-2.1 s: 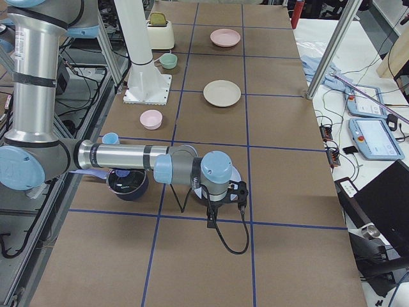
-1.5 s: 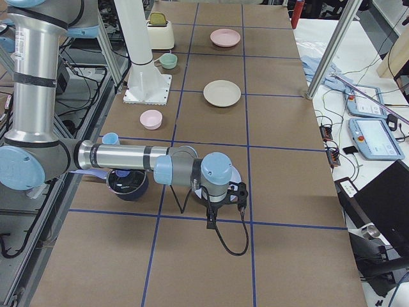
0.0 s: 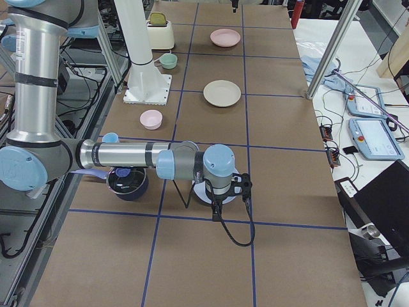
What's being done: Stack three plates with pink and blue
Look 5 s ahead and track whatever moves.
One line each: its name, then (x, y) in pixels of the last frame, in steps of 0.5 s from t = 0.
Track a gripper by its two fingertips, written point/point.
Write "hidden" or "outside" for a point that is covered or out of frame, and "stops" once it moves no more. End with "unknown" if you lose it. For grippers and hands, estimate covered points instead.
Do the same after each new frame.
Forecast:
pink plate: (225, 38) (225, 38) (225, 38) (225, 37) (226, 35) (227, 34) (229, 35) (231, 36) (228, 45) (225, 51) (223, 56)
robot's left gripper: (233, 13)/(232, 17) (226, 26)/(226, 30) (225, 31)/(224, 32) (224, 32)/(224, 33) (224, 31)/(224, 31) (226, 23)/(226, 24) (228, 21)/(228, 21) (229, 23)/(229, 23) (224, 35)/(225, 35) (222, 40)/(222, 40) (219, 43)/(219, 43)
robot's right gripper: (217, 193)/(217, 216) (217, 193)/(217, 216) (217, 192)/(216, 215) (215, 190)/(215, 212) (216, 196)/(219, 218) (221, 205)/(226, 227) (223, 199)/(227, 218) (222, 199)/(226, 217) (221, 200)/(224, 215) (219, 203)/(221, 211) (219, 202)/(220, 204)

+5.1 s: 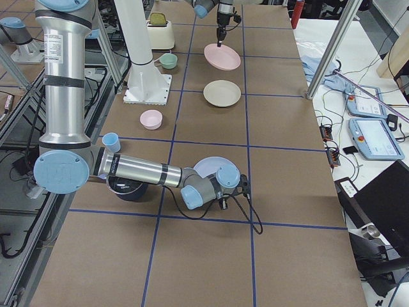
pink plate: (222, 57) (222, 70) (221, 80) (221, 86) (222, 92) stops
light blue plate: (216, 177) (218, 170) (221, 160) (227, 146) (233, 132) (233, 114) (232, 98) (227, 92) (222, 89) stops
robot's left gripper: (218, 45)/(218, 45) (213, 60)/(213, 60) (215, 72)/(215, 72) (214, 77)/(215, 77) (214, 75)/(216, 76) (221, 57)/(224, 59) (226, 40)/(226, 44) (229, 33)/(228, 38) (229, 33)/(228, 37) (230, 27)/(229, 32) (234, 11)/(231, 17)
robot's right gripper: (219, 199)/(220, 201) (221, 189)/(221, 190) (225, 179)/(225, 180) (228, 165)/(229, 166) (234, 154)/(234, 155) (236, 132)/(236, 133) (230, 108)/(229, 109) (222, 101)/(221, 101) (221, 100)/(221, 101) (229, 95)/(227, 107) (236, 112)/(235, 127)

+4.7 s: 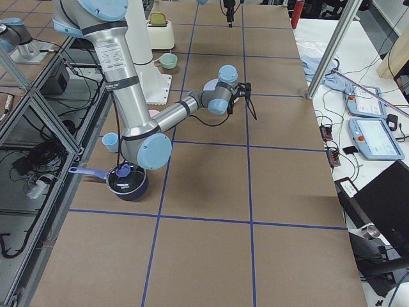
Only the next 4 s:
robot's left gripper: (231, 20)/(229, 26) (235, 3)/(232, 10) outside outside outside outside stops
robot's right gripper: (232, 99)/(231, 114) (237, 129)/(240, 144) (229, 172)/(238, 189) (214, 185)/(220, 206) (212, 193)/(216, 215) (213, 197)/(215, 220) (215, 199)/(216, 222) (218, 198)/(219, 222) (218, 196)/(219, 220)

